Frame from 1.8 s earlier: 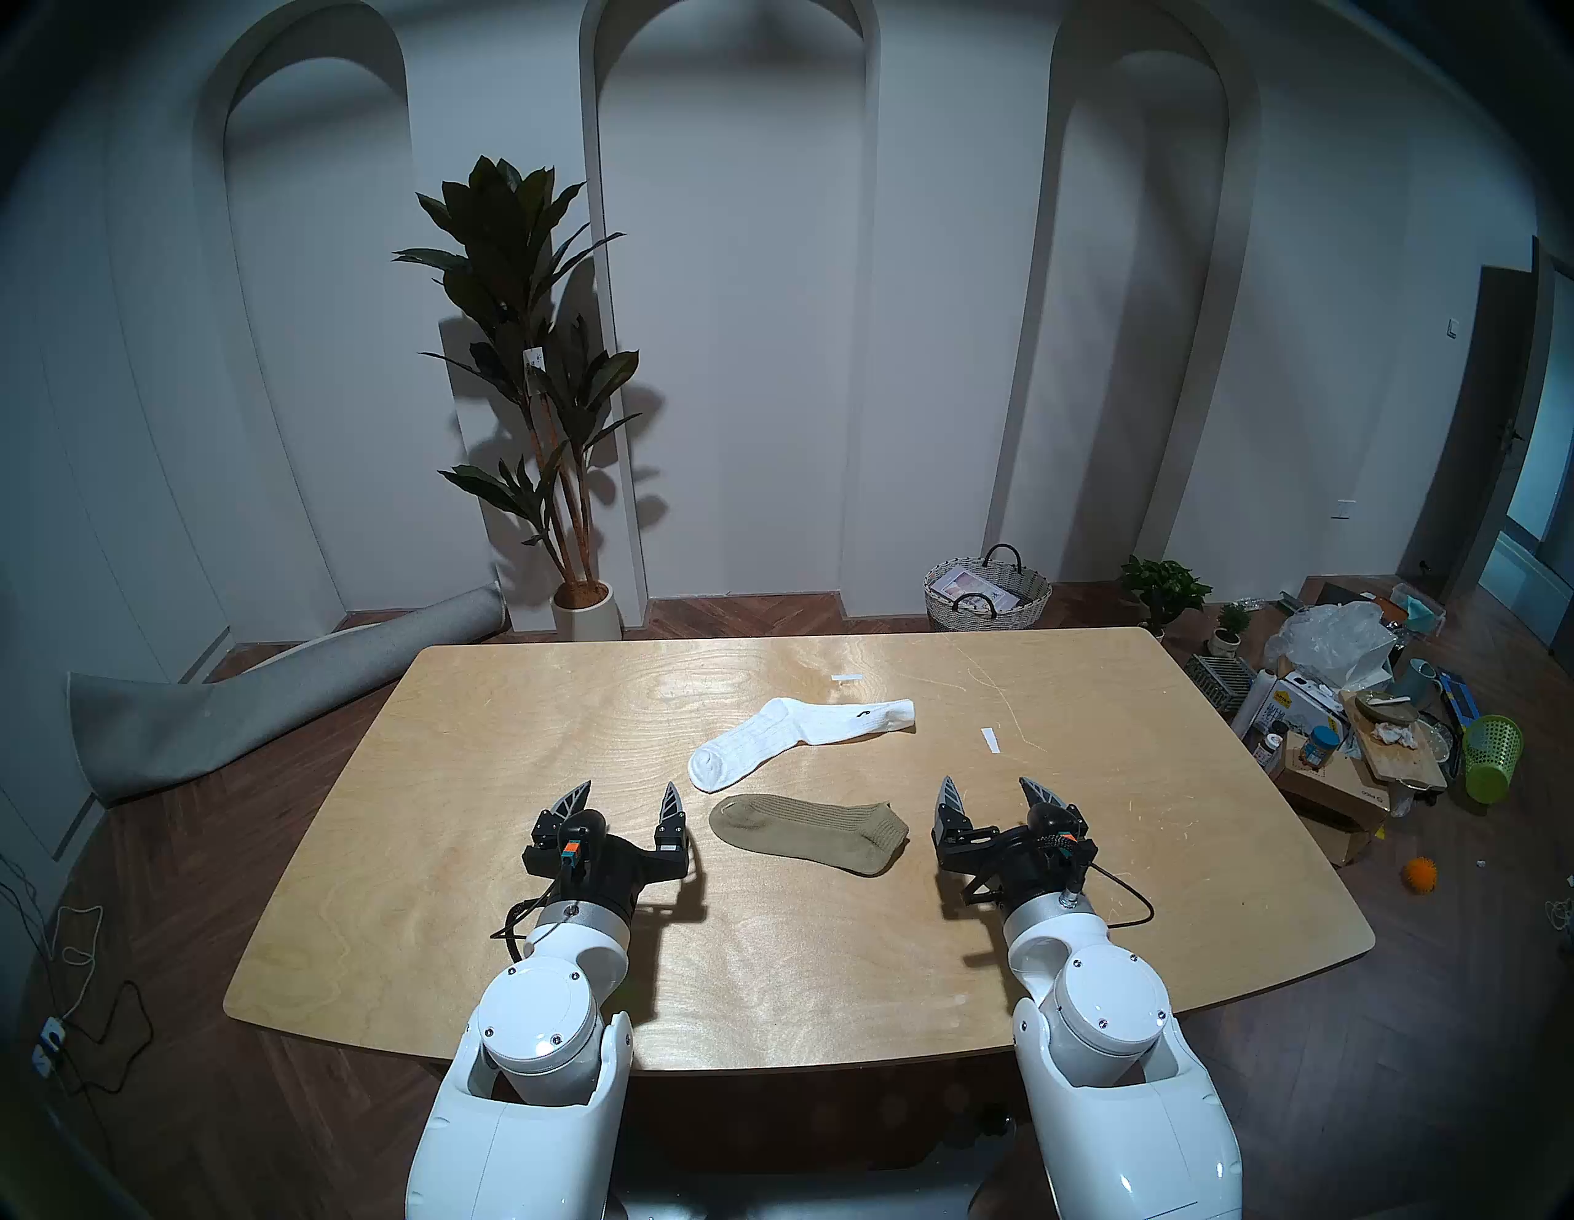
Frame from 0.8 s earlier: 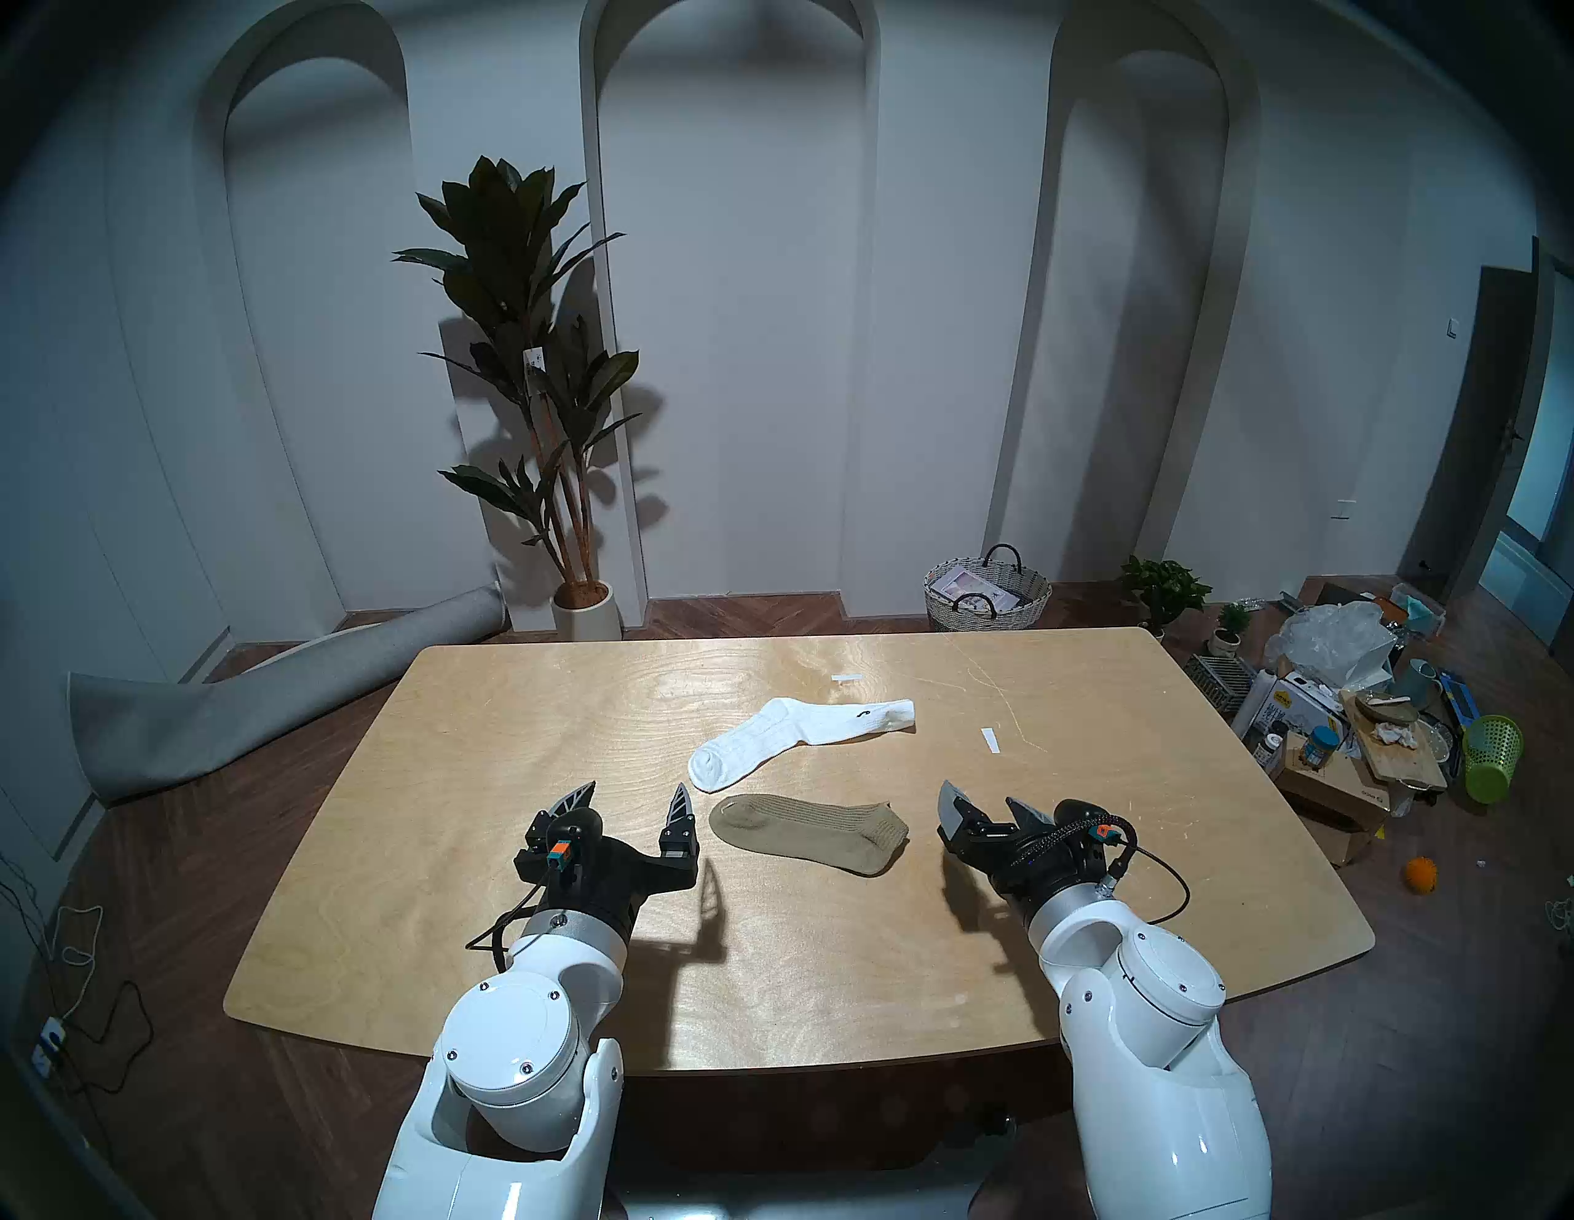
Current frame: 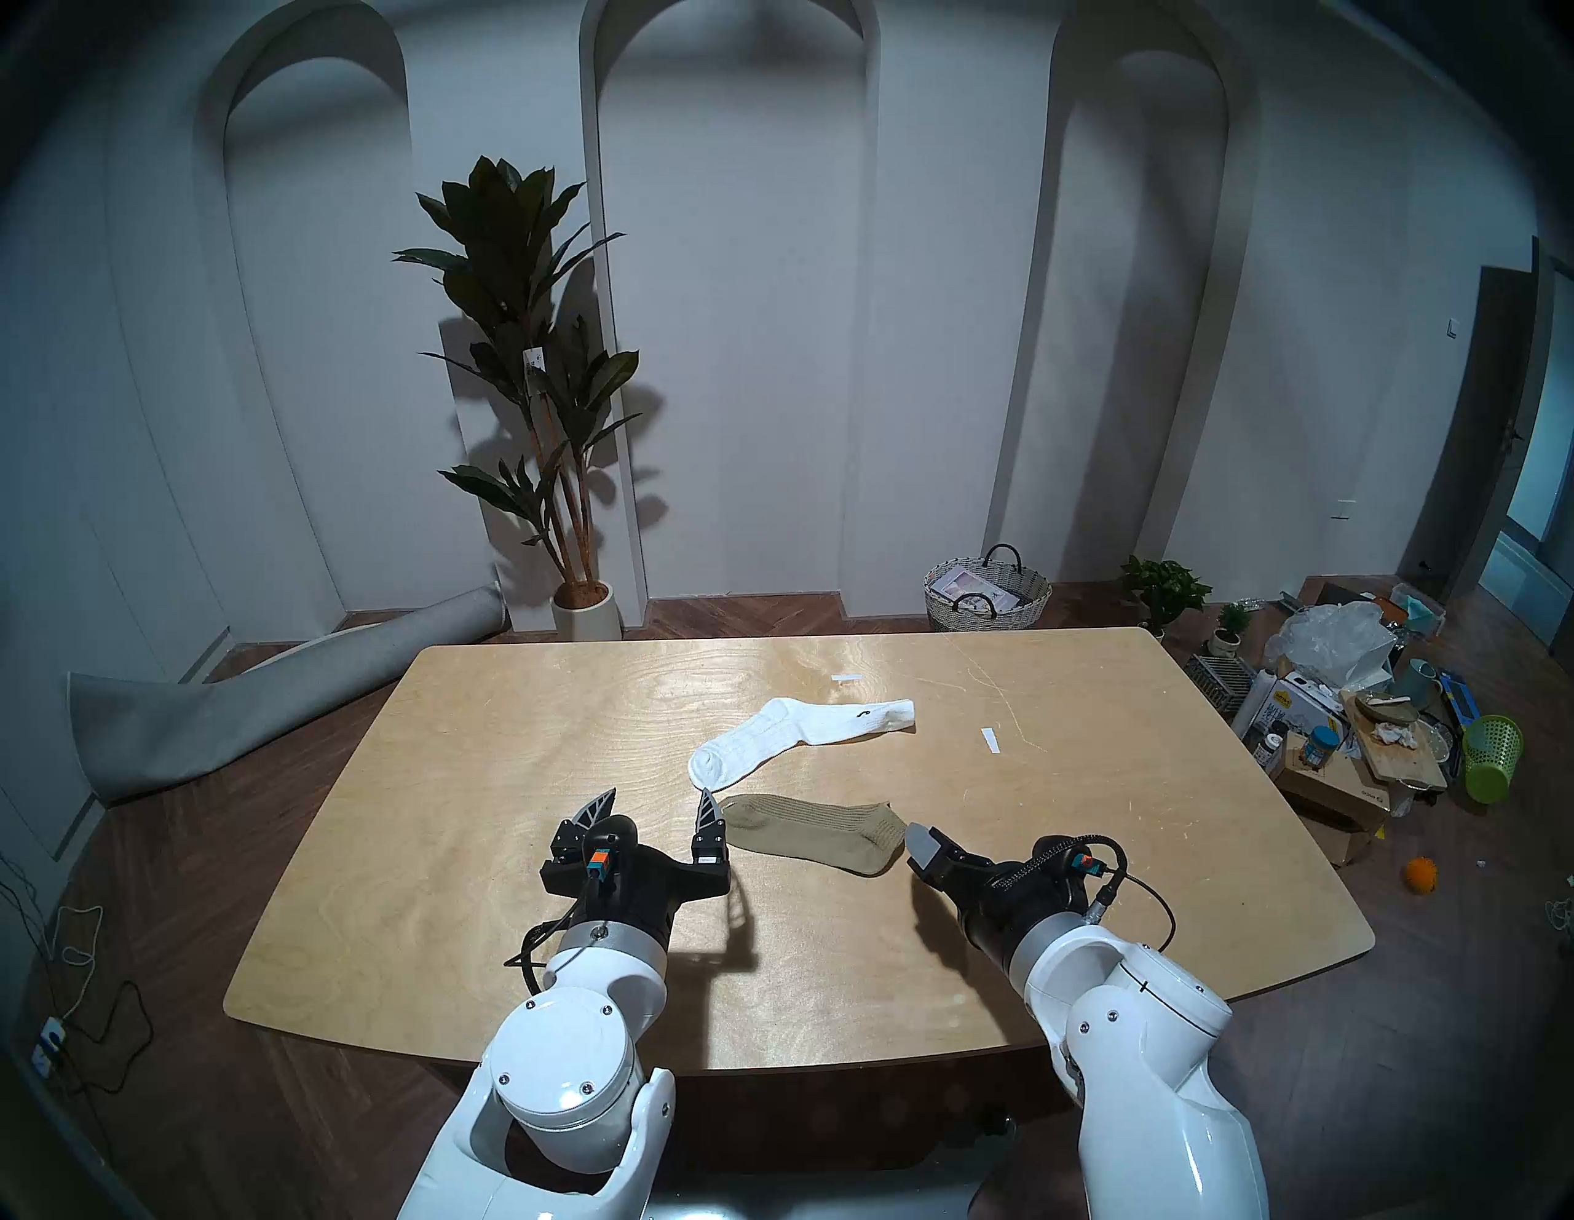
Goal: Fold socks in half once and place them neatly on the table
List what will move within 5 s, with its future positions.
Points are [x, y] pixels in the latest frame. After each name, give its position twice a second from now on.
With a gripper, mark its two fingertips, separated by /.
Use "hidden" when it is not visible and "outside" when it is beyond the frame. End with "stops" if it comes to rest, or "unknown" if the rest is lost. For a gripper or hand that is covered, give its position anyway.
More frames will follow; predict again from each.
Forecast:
olive green sock: [809, 831] [809, 831] [809, 831] [809, 831] [809, 831] [803, 831] [810, 831] [813, 820] [801, 811] [765, 809] [742, 809]
robot's left gripper: [618, 793]/[702, 794] [583, 795]/[667, 788] [562, 792]/[645, 783] [573, 792]/[655, 784] [574, 791]/[656, 781] [579, 789]/[660, 781] [584, 788]/[665, 781] [587, 789]/[668, 781] [567, 794]/[648, 782] [550, 805]/[630, 788] [522, 818]/[602, 796]
robot's right gripper: [962, 859]/[910, 828] [915, 865]/[868, 825] [912, 864]/[863, 822] [902, 853]/[853, 813] [890, 838]/[841, 800] [879, 843]/[849, 820] [881, 840]/[867, 830] [874, 797]/[871, 796] [831, 796]/[829, 797] [779, 783]/[776, 784] [741, 798]/[739, 799]

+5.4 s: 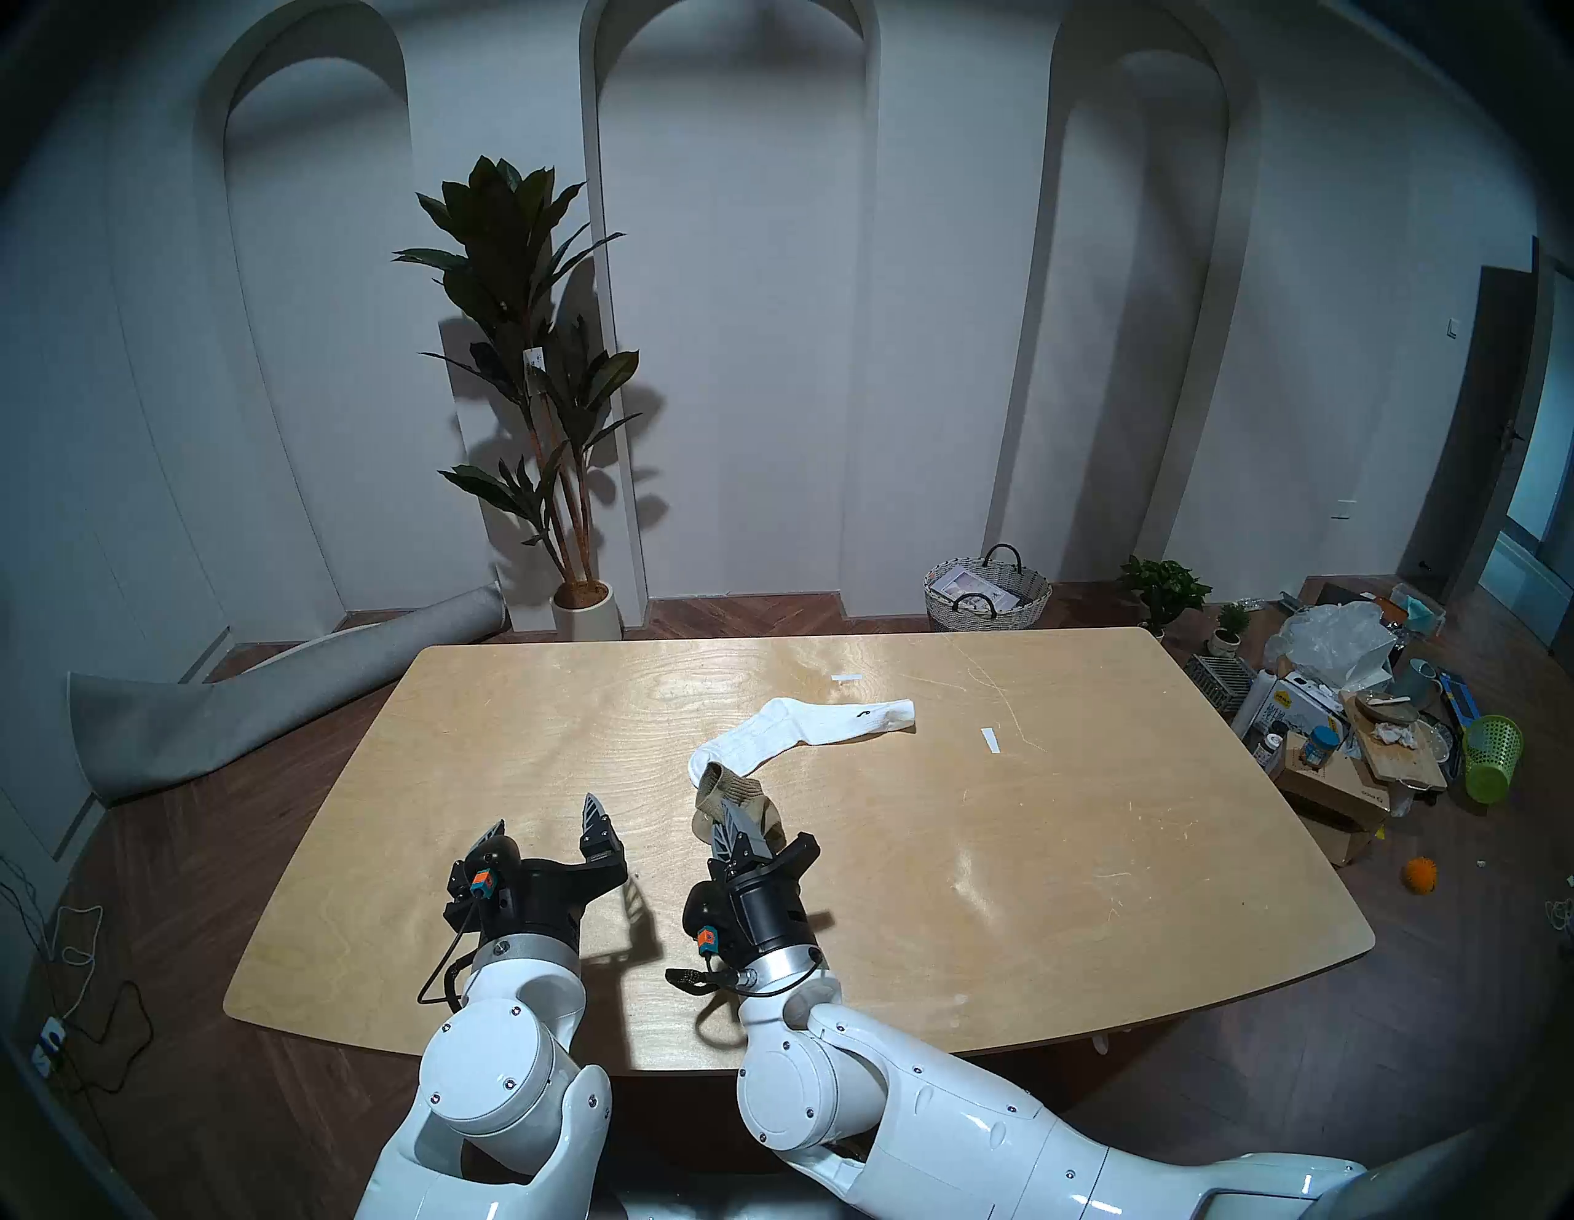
olive green sock: [735, 809] [731, 809] [728, 809] [730, 809] [728, 813] [716, 820] [704, 830] [709, 846] [710, 857] stops
robot's left gripper: [508, 823]/[588, 799] [492, 828]/[571, 801] [445, 802]/[526, 770] [437, 782]/[521, 751] [434, 783]/[518, 753] [426, 780]/[511, 750] [438, 775]/[522, 746] [451, 774]/[536, 746] stops
robot's right gripper: [721, 803]/[720, 805] [714, 804]/[713, 806] [709, 807]/[708, 809] [722, 805]/[721, 807] [711, 806]/[711, 808] [722, 773]/[700, 835] [718, 765]/[683, 831] [739, 804]/[699, 871] [727, 809]/[680, 874] [739, 792]/[680, 839] [689, 801]/[625, 845]

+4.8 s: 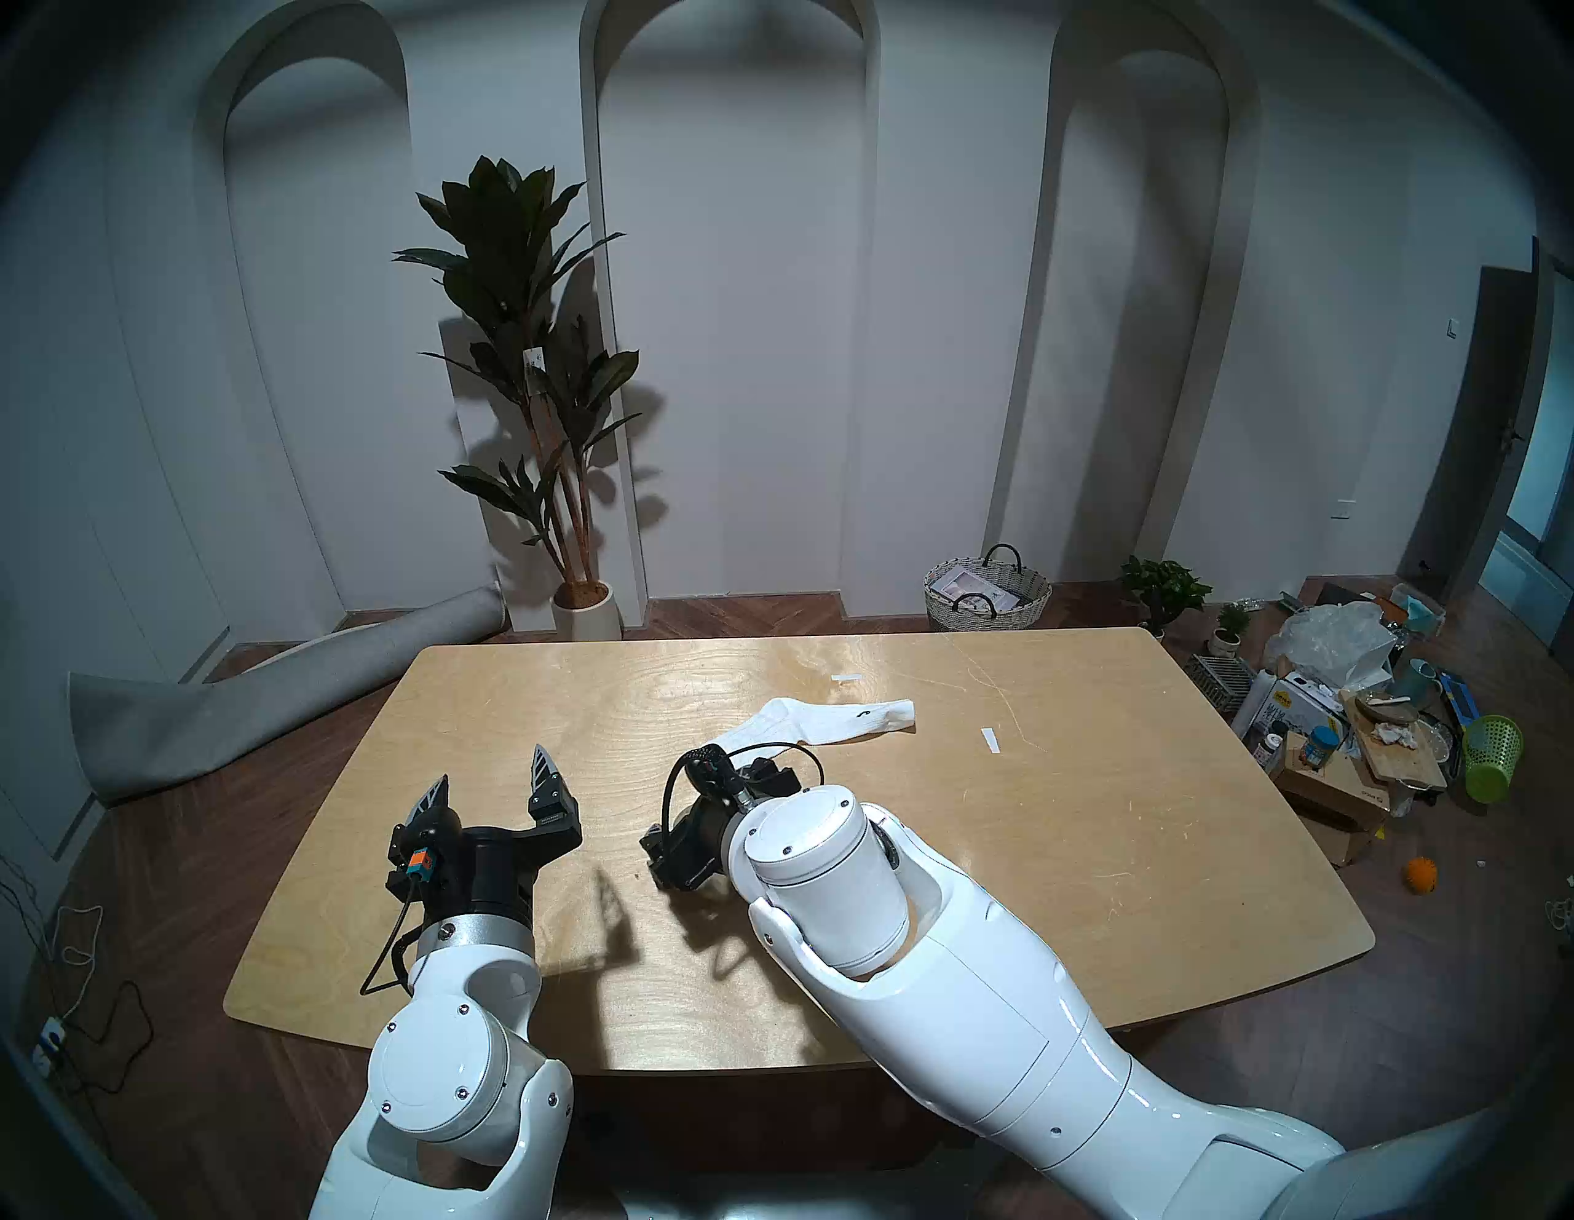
robot's left gripper: [451, 778]/[537, 751] [441, 778]/[527, 749] [493, 736]/[578, 716] [581, 723]/[657, 704] [637, 740]/[694, 704] [665, 774]/[707, 741] [679, 796]/[717, 774] [660, 770]/[695, 746] [669, 775]/[704, 752] [681, 787]/[718, 766] [694, 782]/[729, 764]
robot's right gripper: [716, 784]/[653, 827] [682, 782]/[615, 824] [854, 650]/[784, 675] [1049, 642]/[977, 657] [1188, 646]/[1113, 648] [1217, 632]/[1142, 625] [1214, 617]/[1142, 607] [1211, 628]/[1142, 624] [1218, 622]/[1150, 617] [1230, 619]/[1163, 612] [1238, 622]/[1173, 613]

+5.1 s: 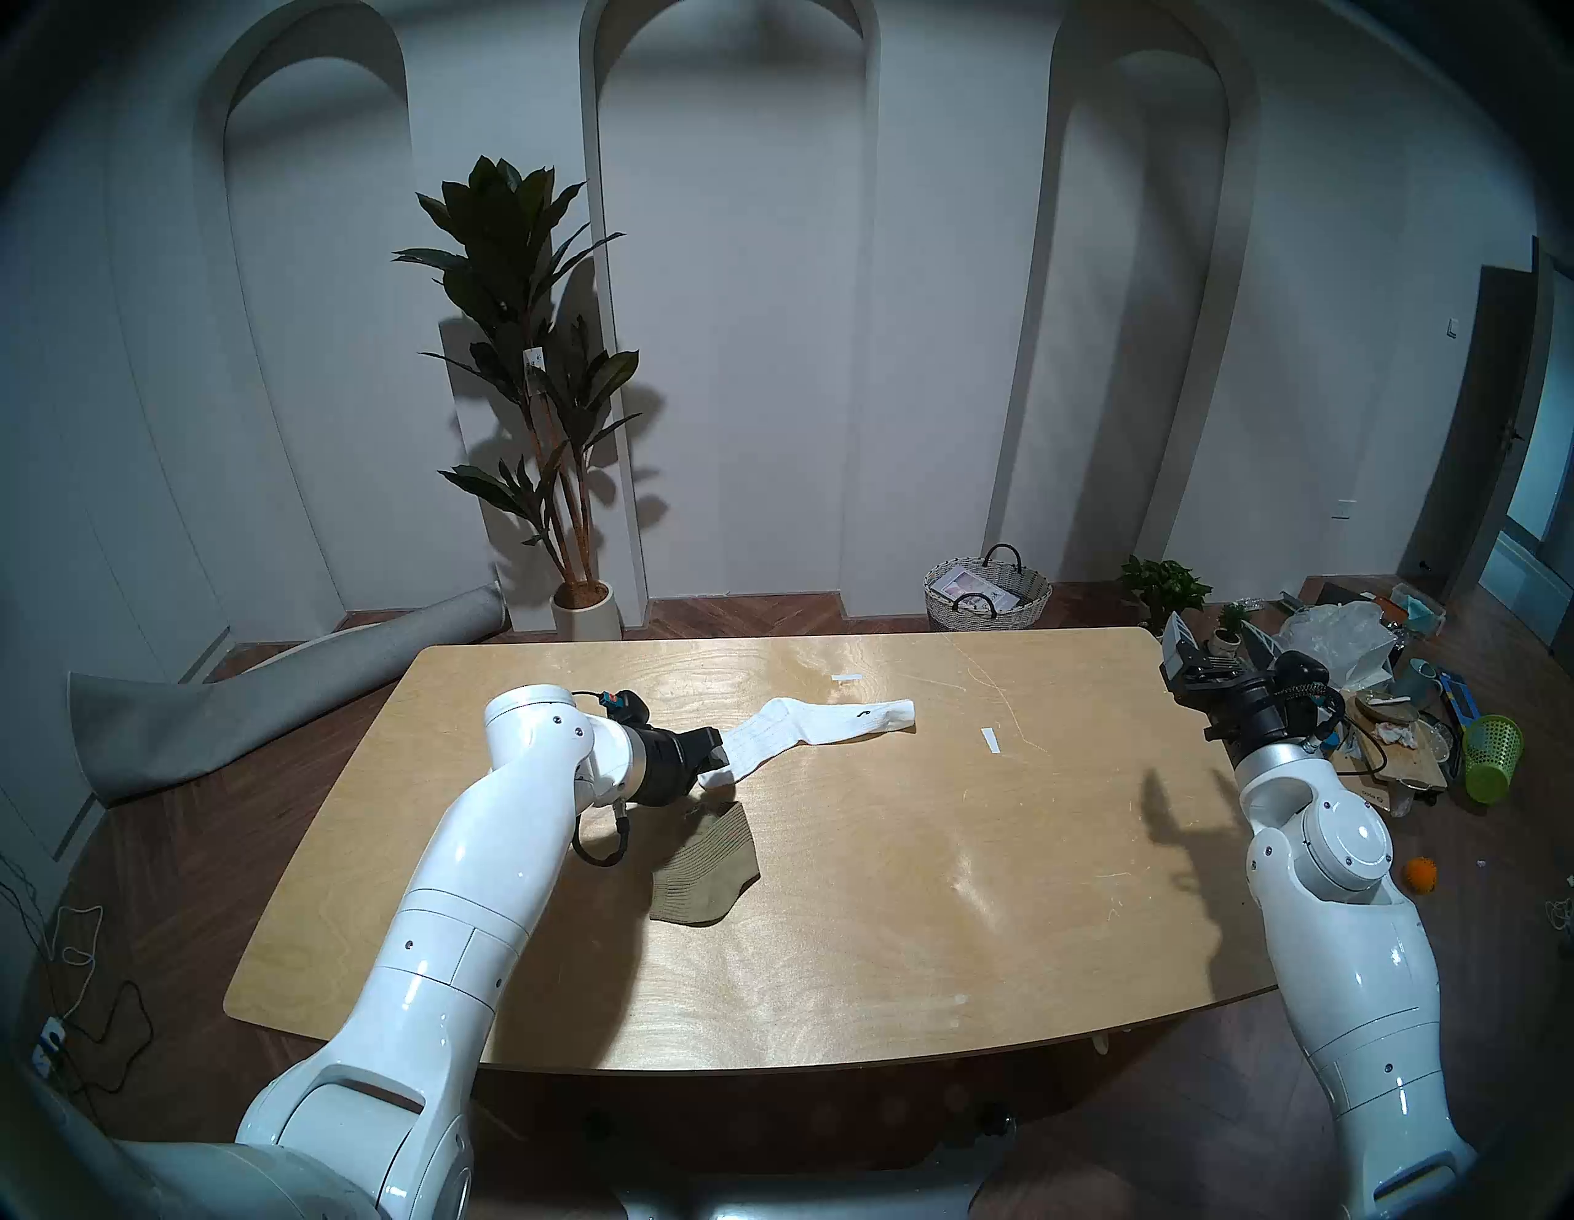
white sock: [790, 733] [794, 731] [792, 723] [763, 726] [751, 729] [766, 730] [784, 726] [793, 727] stops
robot's left gripper: [697, 782]/[730, 764] [708, 778]/[724, 770] [702, 747]/[704, 747] [669, 743]/[671, 742] [655, 721]/[657, 721] [700, 710]/[702, 710] [754, 693]/[756, 693] [798, 723]/[800, 723] [812, 724]/[814, 725] [813, 723]/[834, 726] [825, 667]/[889, 674]
robot's right gripper: [1239, 622]/[1174, 613] [1251, 620]/[1187, 609] [1261, 632]/[1194, 624] [1269, 638]/[1203, 628] [1261, 639]/[1196, 628] [1252, 659]/[1185, 653] [1271, 666]/[1205, 659] [1301, 679]/[1234, 670] [1318, 691]/[1252, 678] [1339, 702]/[1274, 686] [1335, 708]/[1270, 693]

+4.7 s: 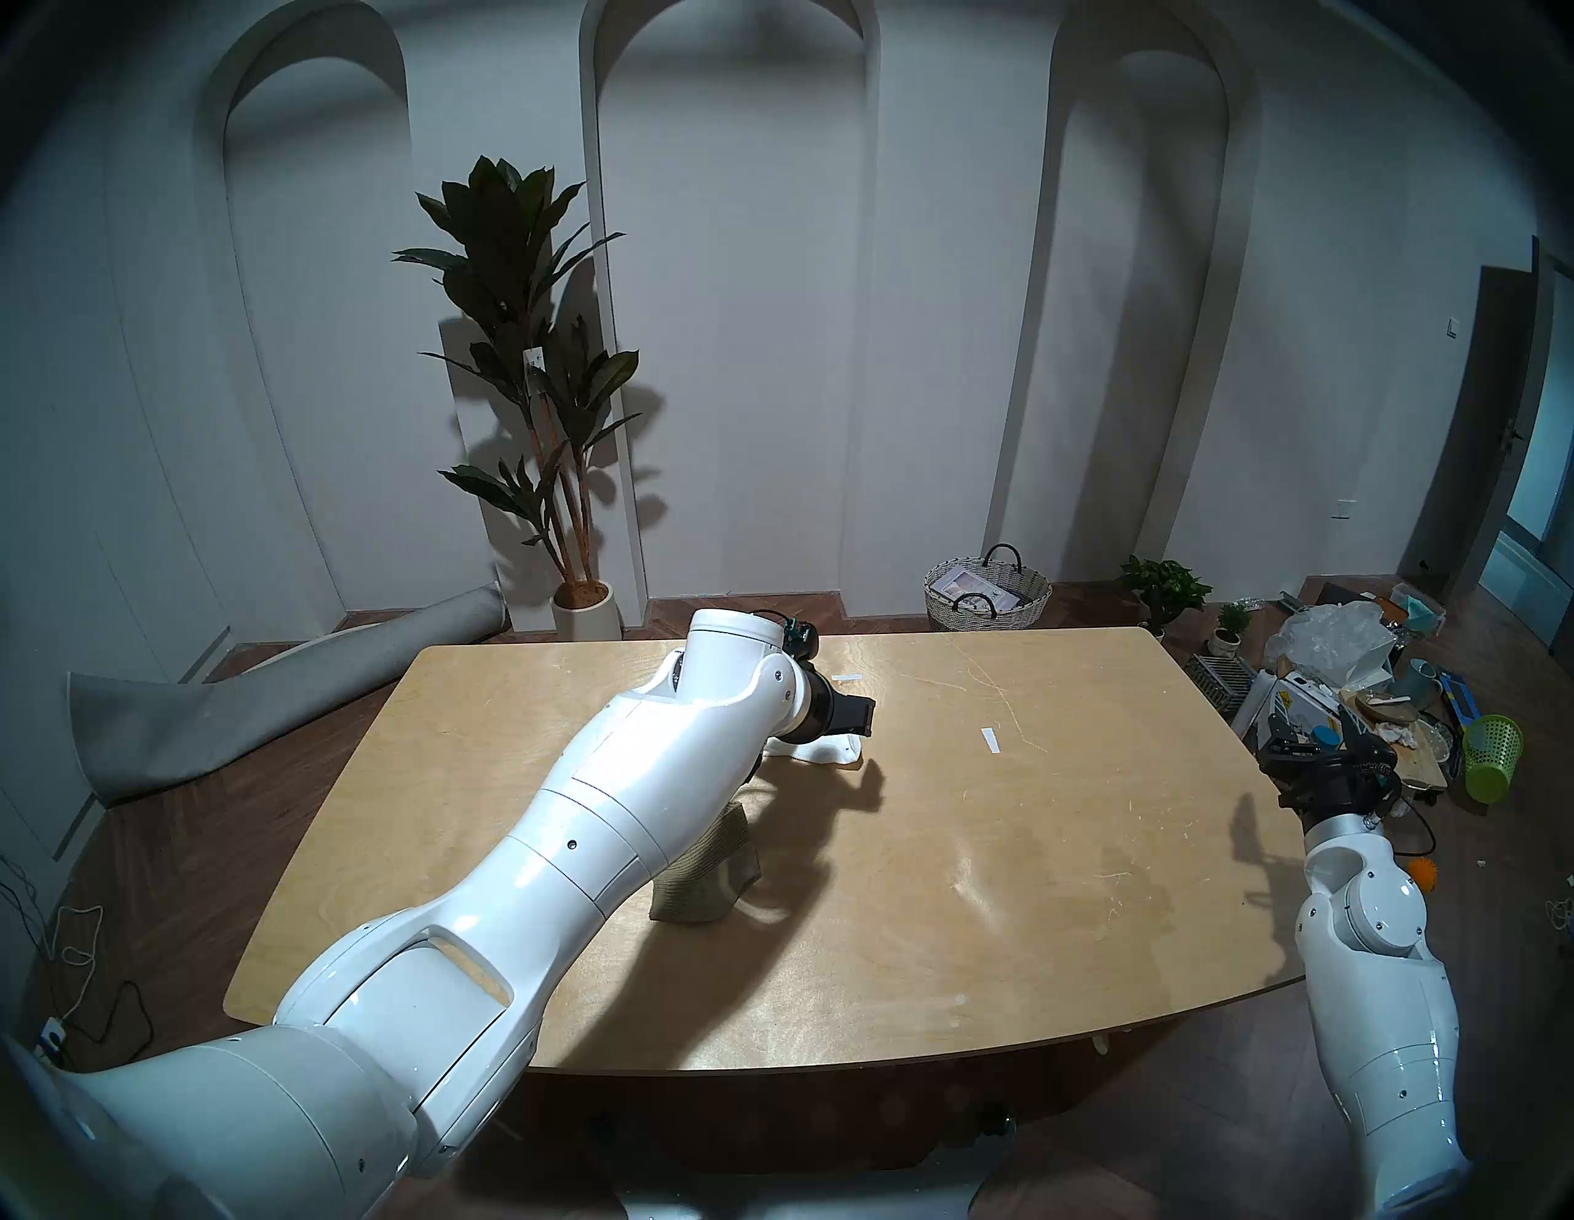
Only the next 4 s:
robot's left gripper: [803, 713]/[864, 723] [816, 625]/[881, 635] [699, 596]/[767, 608] [581, 606]/[653, 614] [534, 616]/[608, 623] [510, 624]/[580, 631] [501, 637]/[568, 637] [506, 624]/[574, 627] [506, 621]/[574, 625]
robot's right gripper: [1342, 706]/[1278, 690] [1298, 693]/[1231, 685] [1182, 640]/[1111, 650] [1084, 629]/[1015, 644] [1068, 637]/[1000, 646] [1056, 652]/[989, 661] [1039, 654]/[975, 666] [1053, 638]/[986, 648] [1055, 636]/[988, 645]

